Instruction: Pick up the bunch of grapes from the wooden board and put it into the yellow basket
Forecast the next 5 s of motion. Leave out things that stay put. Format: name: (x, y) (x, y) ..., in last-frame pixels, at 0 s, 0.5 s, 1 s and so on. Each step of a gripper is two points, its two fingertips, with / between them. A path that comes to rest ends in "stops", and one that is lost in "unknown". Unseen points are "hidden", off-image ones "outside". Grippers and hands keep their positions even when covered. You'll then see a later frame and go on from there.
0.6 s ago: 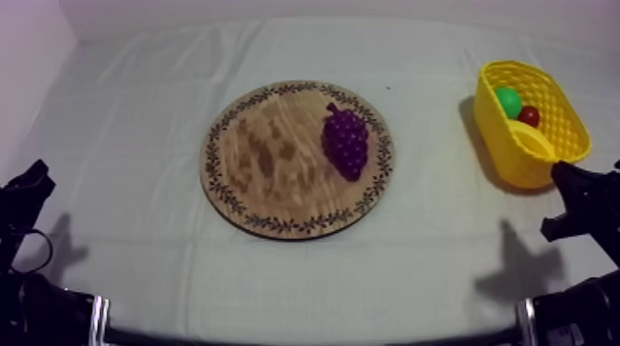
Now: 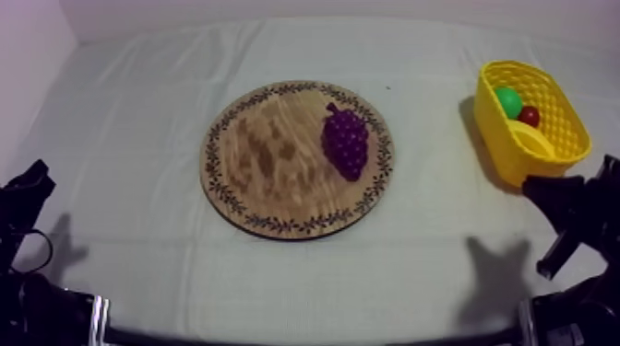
purple bunch of grapes: (346, 142) (346, 142) (346, 142) (346, 142) (346, 142) (346, 142) (346, 142) (346, 142) (347, 141) (355, 128) (390, 89)
robot's right gripper: (533, 187)/(533, 187) (532, 96)/(532, 96) (455, 1)/(455, 1) (405, 1)/(407, 0) (386, 7)/(433, 1) (345, 63)/(404, 49) (325, 107)/(381, 90) (326, 136)/(379, 118) (329, 150)/(376, 133) (335, 139)/(375, 125) (357, 93)/(399, 78)

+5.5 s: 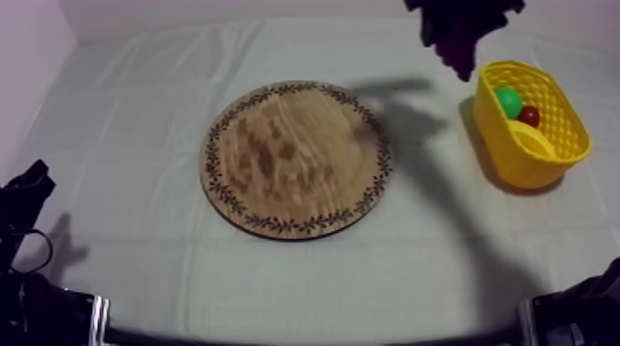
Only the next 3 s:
purple bunch of grapes: (456, 39) (546, 67) (556, 100) (520, 130) (521, 138) stops
robot's right gripper: (429, 43)/(472, 33) (533, 70)/(571, 66) (537, 97)/(575, 93) (504, 111)/(555, 104) (530, 85)/(562, 83) (552, 103)/(558, 102) (551, 157)/(552, 157)

